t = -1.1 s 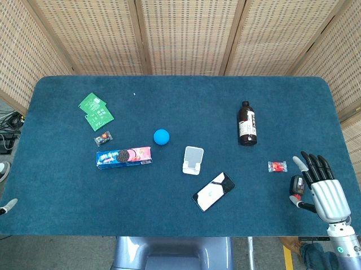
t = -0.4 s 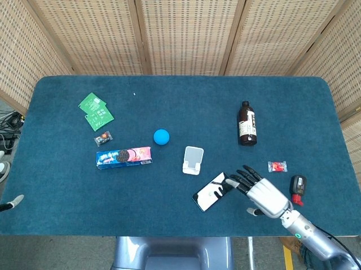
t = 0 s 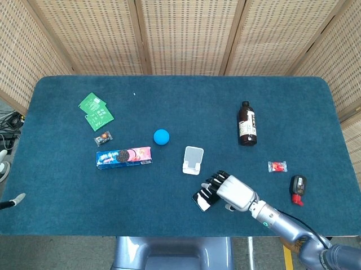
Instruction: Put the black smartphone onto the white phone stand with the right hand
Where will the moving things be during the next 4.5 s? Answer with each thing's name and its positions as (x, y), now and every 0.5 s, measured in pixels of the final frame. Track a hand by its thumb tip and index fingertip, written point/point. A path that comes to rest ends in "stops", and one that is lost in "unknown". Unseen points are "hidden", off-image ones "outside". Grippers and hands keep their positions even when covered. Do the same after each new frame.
black smartphone: (213, 192) (213, 192) (214, 192) (222, 182) (220, 156) (211, 146) (202, 150) (199, 152) stops
right robot hand: (227, 206)/(202, 185) (222, 205)/(197, 187) (218, 203)/(197, 190) (223, 193)/(203, 181) (223, 170)/(201, 162) (217, 159)/(193, 153) (210, 159)/(187, 152) (209, 161)/(184, 154) (216, 157)/(178, 154) (255, 166)/(235, 139)

